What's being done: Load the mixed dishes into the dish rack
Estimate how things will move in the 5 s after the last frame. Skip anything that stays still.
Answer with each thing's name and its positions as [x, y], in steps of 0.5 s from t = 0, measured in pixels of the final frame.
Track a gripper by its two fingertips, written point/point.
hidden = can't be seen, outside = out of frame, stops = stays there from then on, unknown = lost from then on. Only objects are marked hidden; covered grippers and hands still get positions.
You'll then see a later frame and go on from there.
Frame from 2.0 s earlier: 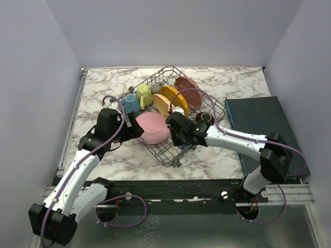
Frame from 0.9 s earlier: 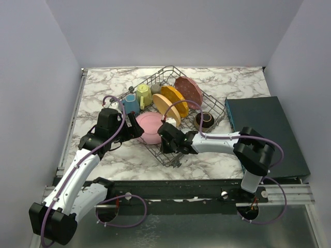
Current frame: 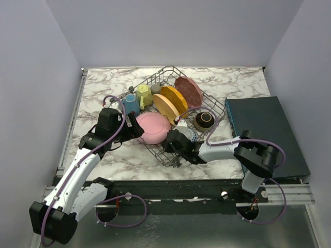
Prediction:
pink plate: [153, 128] [152, 126] [150, 123] [152, 128] [152, 128] [152, 128] [152, 128] [152, 126] [151, 123] [151, 120] [150, 119]
robot's left gripper: [129, 135]/[143, 131] [129, 135]/[143, 131] [131, 135]/[147, 130] [137, 129]/[151, 122] [138, 126]/[152, 119] [137, 126]/[151, 120] [135, 128]/[150, 122] [135, 128]/[150, 122] [137, 129]/[151, 123] [140, 132]/[154, 124] [142, 136]/[155, 126]
robot's right gripper: [162, 143]/[162, 143] [161, 138]/[161, 138] [160, 132]/[160, 132] [161, 128]/[161, 128] [163, 135]/[163, 135] [163, 143]/[163, 143] [162, 145]/[162, 145] [161, 138]/[161, 138] [161, 133]/[161, 133] [163, 131]/[163, 131] [162, 127]/[162, 127]

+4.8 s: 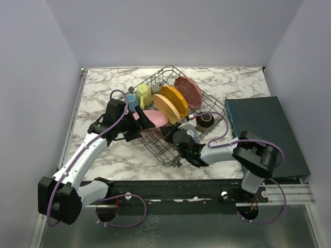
pink plate: [150, 119] [151, 120] [153, 120] [155, 120] [157, 118] [159, 116] [163, 114] stops
robot's left gripper: [142, 135]/[155, 125] [141, 132]/[154, 122] [141, 127]/[154, 118] [144, 122]/[152, 118] [147, 112]/[155, 108] [155, 111]/[166, 105] [159, 110]/[167, 106] [160, 108]/[165, 106] [159, 108]/[165, 106] [158, 105]/[163, 103] [160, 104]/[165, 102]
robot's right gripper: [162, 127]/[162, 127] [162, 126]/[162, 126] [165, 127]/[165, 127] [170, 128]/[170, 128] [175, 129]/[175, 129] [181, 131]/[181, 131] [184, 132]/[184, 132] [184, 133]/[184, 133] stops

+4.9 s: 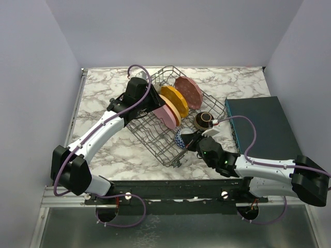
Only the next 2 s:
robot's left gripper: [160, 104]/[165, 102] [159, 105]/[165, 102] [157, 107]/[164, 105] [146, 108]/[162, 105] [139, 114]/[156, 115]
robot's right gripper: [182, 134]/[182, 134] [183, 135]/[183, 135] [186, 132]/[187, 132] [193, 122]/[202, 122] [213, 106]/[227, 107]

